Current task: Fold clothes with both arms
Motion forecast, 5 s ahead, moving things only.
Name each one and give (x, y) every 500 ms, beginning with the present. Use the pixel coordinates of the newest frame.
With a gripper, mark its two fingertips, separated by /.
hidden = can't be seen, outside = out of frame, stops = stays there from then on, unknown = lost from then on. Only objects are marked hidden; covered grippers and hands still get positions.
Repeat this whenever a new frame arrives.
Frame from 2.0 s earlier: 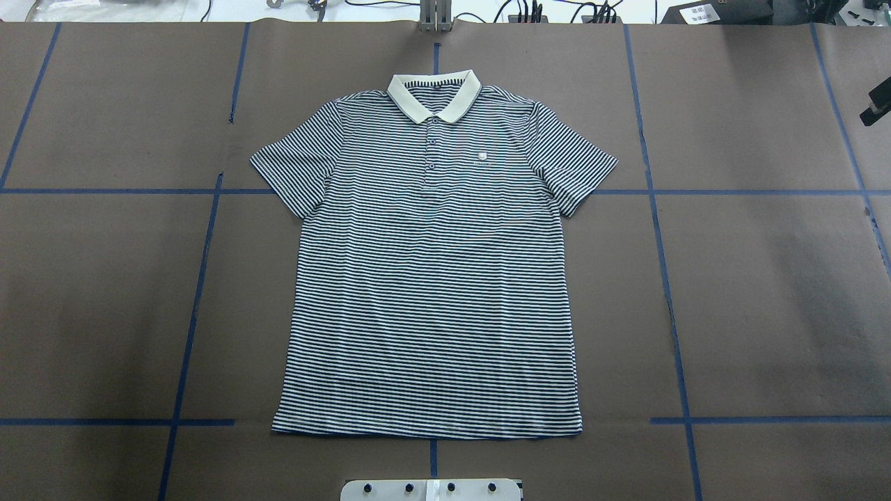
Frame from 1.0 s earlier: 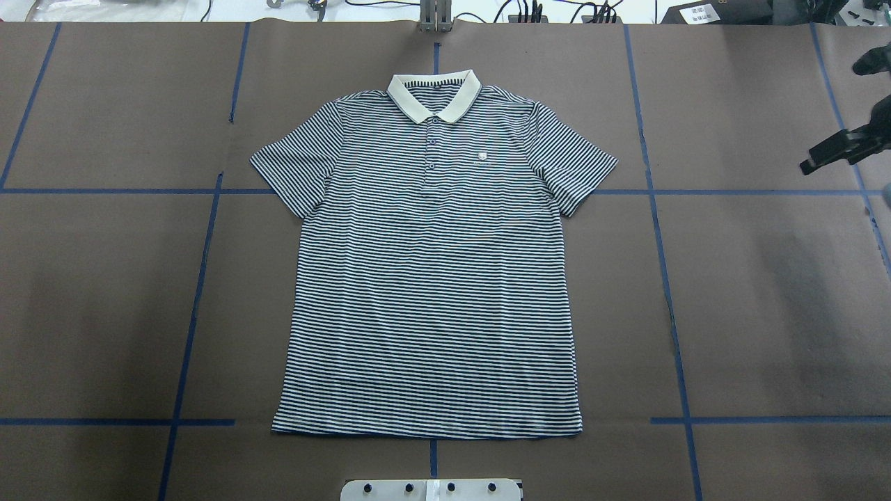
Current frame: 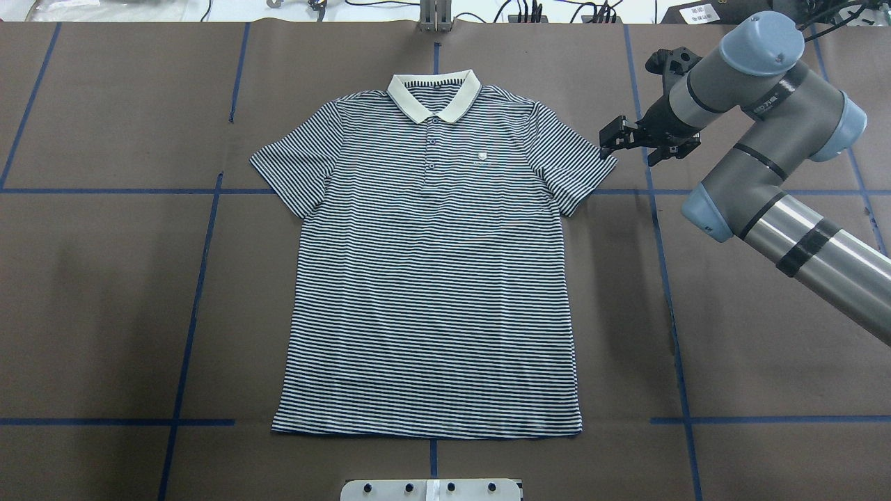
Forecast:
robot's left gripper: outside outside outside outside outside outside outside (6, 140)/(43, 152) (157, 140)/(200, 135) (229, 140)/(270, 137) (232, 140)/(266, 141)
robot's right gripper: (602, 156)/(646, 162) (601, 153)/(642, 158) (598, 160)/(629, 164) (606, 163)/(607, 164) (571, 150)/(571, 150) (506, 140)/(506, 140) (492, 126)/(507, 131) (489, 118)/(533, 133) (565, 125)/(609, 142) (625, 104)/(670, 124) (630, 111)/(675, 130)

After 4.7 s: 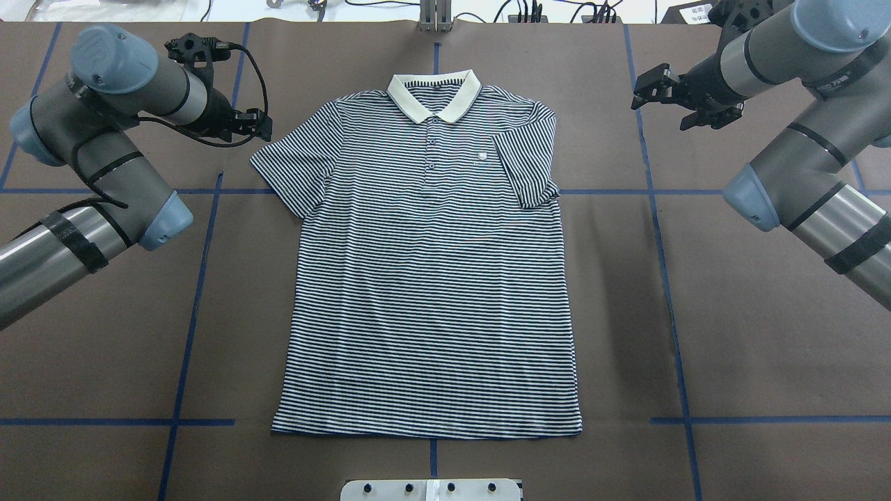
robot's left gripper: (232, 138)/(269, 137) (239, 145)/(270, 147) (248, 151)/(274, 152) (267, 148)/(268, 148) (296, 132)/(297, 132) (350, 148)/(350, 148) (361, 137)/(361, 137) (356, 135)/(359, 134) (352, 146)/(380, 141) (344, 170)/(371, 165) (328, 183)/(362, 177)
robot's right gripper: (633, 106)/(678, 125) (628, 113)/(671, 132) (627, 113)/(671, 132) (627, 114)/(670, 133) (625, 114)/(669, 133) (624, 115)/(667, 133) (623, 116)/(667, 135) (614, 117)/(658, 136) (563, 142)/(607, 164) (526, 246)/(573, 272) (527, 339)/(571, 366)

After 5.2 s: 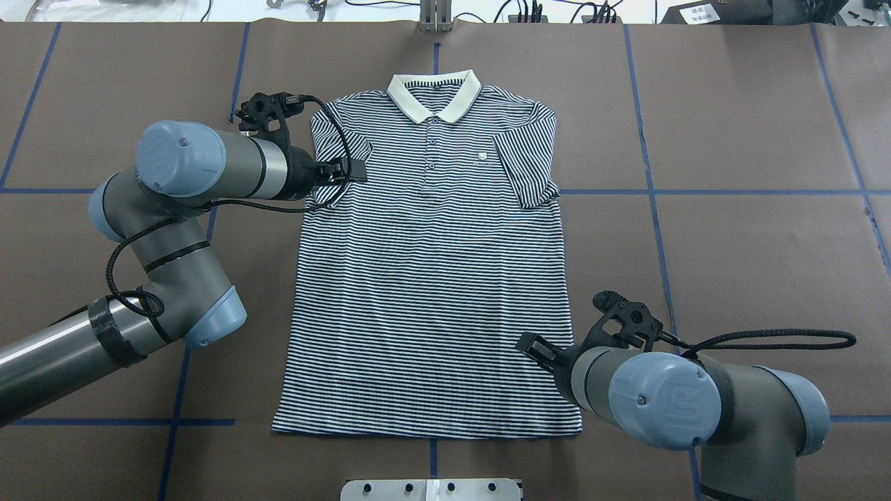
robot's left gripper: (321, 183)/(363, 176) (312, 182)/(356, 176) (298, 186)/(343, 181) (298, 186)/(342, 181) (298, 185)/(343, 180) (297, 185)/(342, 180) (292, 190)/(337, 184) (262, 253)/(306, 246) (281, 357)/(328, 342) (274, 405)/(320, 388) (271, 414)/(313, 399)
robot's right gripper: (529, 350)/(572, 378) (533, 367)/(576, 395) (544, 396)/(586, 424) (551, 413)/(590, 440) (557, 418)/(590, 440) (564, 423)/(583, 436) (570, 425)/(570, 425) (567, 418)/(567, 419) stops

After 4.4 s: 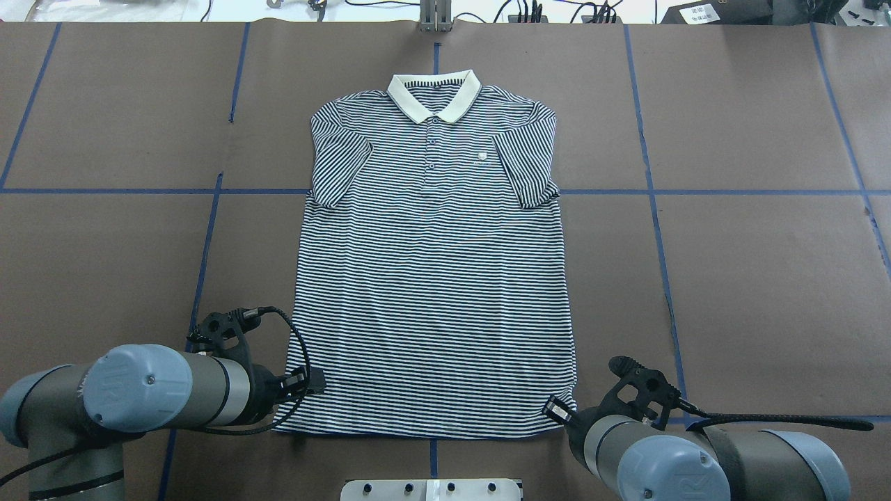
striped polo shirt: (430, 267) (430, 267) (430, 267) (430, 267) (430, 269) (433, 281) (433, 254) (433, 227) (433, 199) (430, 191) (429, 189)
robot's left gripper: (275, 402)/(321, 385) (271, 414)/(313, 398) (269, 418)/(302, 407) (269, 426)/(299, 416) (283, 428)/(284, 428) (295, 462)/(296, 462) (303, 426)/(304, 426) (314, 292)/(315, 292) (294, 179)/(295, 178) (296, 142)/(297, 142) (298, 142)/(299, 142)
robot's right gripper: (566, 418)/(567, 418) (566, 418)/(566, 419) (566, 418)/(567, 418) (567, 418)/(567, 418) (566, 418)/(567, 418) (591, 430)/(591, 430) (595, 396)/(595, 396) (571, 264)/(572, 265) (568, 153)/(568, 153) (555, 119)/(555, 119) (553, 125)/(554, 125)

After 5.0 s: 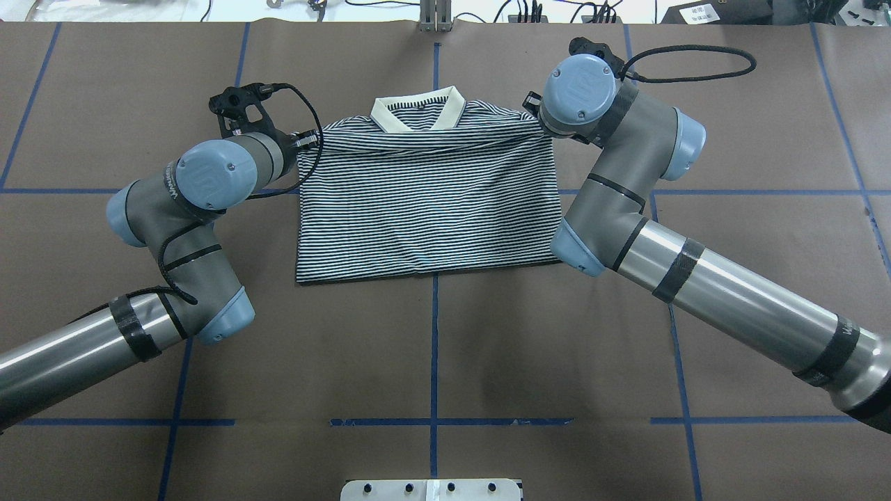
striped polo shirt: (429, 189) (429, 189) (429, 189) (429, 189) (429, 189) (429, 189) (429, 189) (429, 189) (429, 190) (449, 232) (480, 293)
robot's right gripper: (553, 125)/(554, 125) (539, 119)/(557, 130) (531, 113)/(549, 124) (528, 112)/(547, 124) (540, 157)/(562, 171) (545, 216)/(572, 236) (549, 232)/(576, 252) (551, 238)/(572, 252) (561, 247)/(561, 247) (575, 310)/(575, 310) (580, 429)/(580, 430)

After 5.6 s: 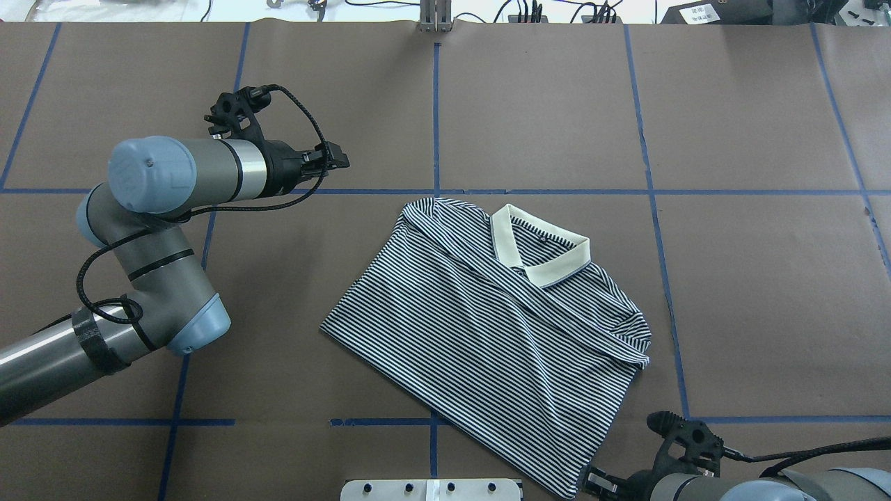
striped polo shirt: (494, 335) (494, 335) (494, 335) (494, 335) (494, 335) (494, 335) (494, 335) (490, 333) (450, 307) (405, 256) (392, 239)
robot's left gripper: (328, 172)/(347, 164) (320, 256)/(345, 245) (324, 311)/(356, 301) (325, 325)/(357, 315) (321, 326)/(352, 316) (320, 325)/(348, 317) (328, 320)/(343, 315) (329, 308)/(330, 308) (306, 229)/(308, 229) (310, 125)/(311, 125) (291, 95)/(315, 91)
robot's right gripper: (583, 478)/(611, 493) (582, 336)/(628, 371) (575, 264)/(619, 298) (570, 255)/(614, 288) (569, 255)/(613, 288) (568, 255)/(612, 288) (567, 255)/(610, 288) (566, 255)/(610, 288) (567, 255)/(610, 288) (567, 254)/(610, 287) (535, 243)/(578, 277)

